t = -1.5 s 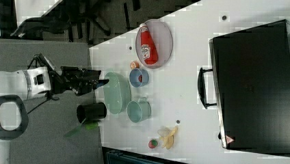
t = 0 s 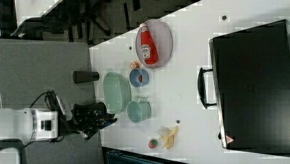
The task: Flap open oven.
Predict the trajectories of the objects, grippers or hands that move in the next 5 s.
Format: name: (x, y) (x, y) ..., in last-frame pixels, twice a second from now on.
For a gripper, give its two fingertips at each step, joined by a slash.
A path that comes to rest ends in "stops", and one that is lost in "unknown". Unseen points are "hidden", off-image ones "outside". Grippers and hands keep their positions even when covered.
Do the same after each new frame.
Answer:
oven door with black handle: (213, 88) (213, 88) (213, 88) (213, 88) (213, 88) (213, 88) (211, 88) (208, 88) (204, 87) stops
black robot gripper: (117, 120)/(115, 115) (132, 105)/(129, 102) (156, 100)/(152, 98) (177, 96)/(173, 97) (198, 92)/(195, 96) (213, 92)/(209, 96) (211, 91)/(207, 93) (203, 88)/(201, 90) (195, 85)/(194, 87) (195, 87)/(194, 89) (196, 88)/(195, 90)

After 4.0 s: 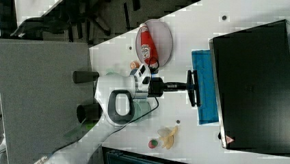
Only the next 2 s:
black robot gripper: (195, 85)/(194, 87) (195, 87)/(194, 89) (196, 88)/(195, 90) (190, 86)/(188, 87) (182, 82)/(180, 83)

